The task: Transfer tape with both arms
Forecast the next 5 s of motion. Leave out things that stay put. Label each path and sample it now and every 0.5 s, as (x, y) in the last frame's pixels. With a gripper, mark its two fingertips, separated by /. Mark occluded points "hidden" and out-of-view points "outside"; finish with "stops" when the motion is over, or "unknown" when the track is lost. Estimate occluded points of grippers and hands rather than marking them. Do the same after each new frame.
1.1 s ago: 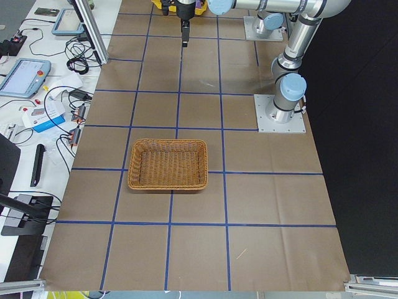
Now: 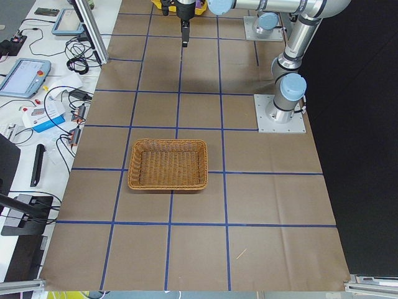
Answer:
yellow tape roll: hidden hidden hidden hidden hidden hidden hidden (184, 40) (186, 61) stops
robot's left gripper: (185, 47)/(184, 34) (185, 47)/(184, 34) (185, 47)/(184, 34) (185, 47)/(184, 34) (185, 47)/(184, 34) (185, 47)/(184, 34) (185, 47)/(184, 34) (185, 47)/(184, 34) (183, 53)/(183, 40) (188, 69)/(184, 57) (189, 67)/(183, 56)
robot's right gripper: outside outside outside outside outside outside outside (185, 32)/(184, 30) (187, 54)/(186, 49) (178, 29)/(176, 20) (176, 8)/outside

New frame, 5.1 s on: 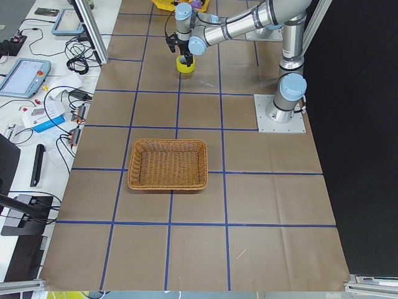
yellow tape roll: (185, 64) (183, 64) (181, 64) (179, 79) (176, 109) (173, 129) (170, 149) (167, 164) stops
robot's left gripper: (189, 66)/(183, 56) (192, 70)/(189, 62) (189, 69)/(188, 66) (181, 78)/(181, 76) (175, 121)/(175, 118) (167, 165)/(168, 161) (166, 172)/(170, 161) (167, 144)/(171, 127) (177, 77)/(177, 63) (187, 48)/(188, 35) (186, 46)/(187, 34)
robot's right gripper: (177, 6)/outside (179, 2)/outside (185, 3)/outside outside outside outside stops

